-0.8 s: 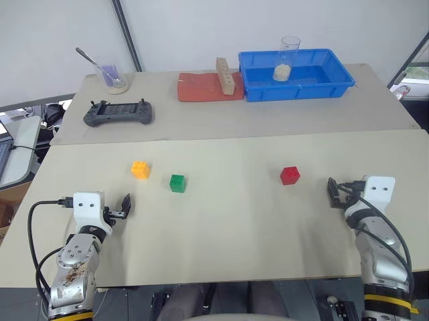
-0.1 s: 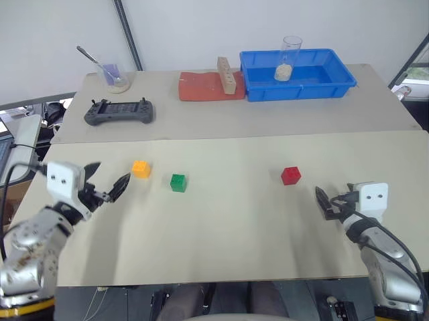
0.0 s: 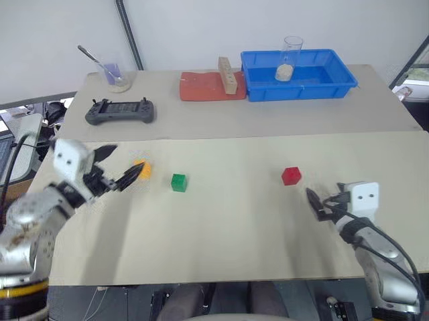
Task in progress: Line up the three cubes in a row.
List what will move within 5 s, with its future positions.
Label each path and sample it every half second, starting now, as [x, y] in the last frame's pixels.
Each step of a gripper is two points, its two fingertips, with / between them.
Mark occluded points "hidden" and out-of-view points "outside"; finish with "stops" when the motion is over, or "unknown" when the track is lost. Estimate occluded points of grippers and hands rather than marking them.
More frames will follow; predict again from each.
red cube: [290, 176] [288, 175] [288, 174] [268, 192] [272, 210] [273, 208] [273, 208] [278, 210] [282, 211] [280, 210] [277, 209]
green cube: [178, 183] [176, 184] [174, 185] [172, 185] [174, 184] [172, 184] [172, 184] [176, 183] [180, 181] [194, 183] [227, 200]
left gripper: [145, 162]/[118, 146] [186, 179]/[171, 151] [218, 192]/[213, 155] [214, 204]/[210, 167] [205, 237]/[205, 197] [208, 237]/[207, 197] [197, 220]/[180, 192] [182, 194]/[153, 184] [186, 185]/[170, 178] [196, 190]/[185, 180] [226, 207]/[220, 193]
right gripper: [306, 187]/[337, 183] [289, 181]/[315, 177] [278, 174]/[297, 173] [262, 200]/[269, 188] [269, 219]/[272, 201] [269, 222]/[271, 199] [276, 212]/[271, 180] [245, 199]/[243, 163] [237, 200]/[237, 165] [243, 199]/[244, 164] [264, 213]/[263, 178]

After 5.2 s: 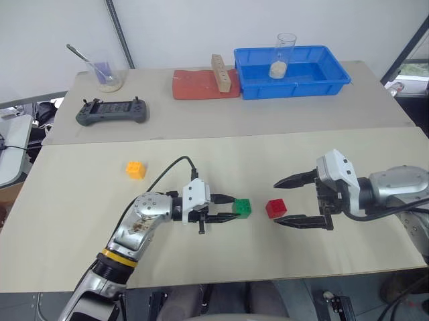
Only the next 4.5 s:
green cube: [242, 209] [249, 212] stops
yellow cube: [136, 170] [136, 170] [138, 169] [134, 171] [133, 171] [134, 170] [135, 169] [158, 180] [201, 201] [221, 211]
left gripper: [241, 215]/[237, 199] [248, 218]/[244, 204] [250, 217]/[247, 203] [241, 232]/[236, 203] [179, 214]/[156, 196] [154, 186]/[127, 179] [144, 171]/[125, 170] [165, 182]/[151, 177] [205, 208]/[198, 195] [224, 219]/[220, 203]
right gripper: [273, 221]/[273, 187] [273, 218]/[274, 183] [272, 217]/[274, 183] [271, 214]/[273, 180] [244, 194]/[247, 158] [209, 164]/[218, 129] [201, 154]/[213, 121] [215, 168]/[225, 134] [239, 194]/[244, 159] [250, 207]/[253, 170]

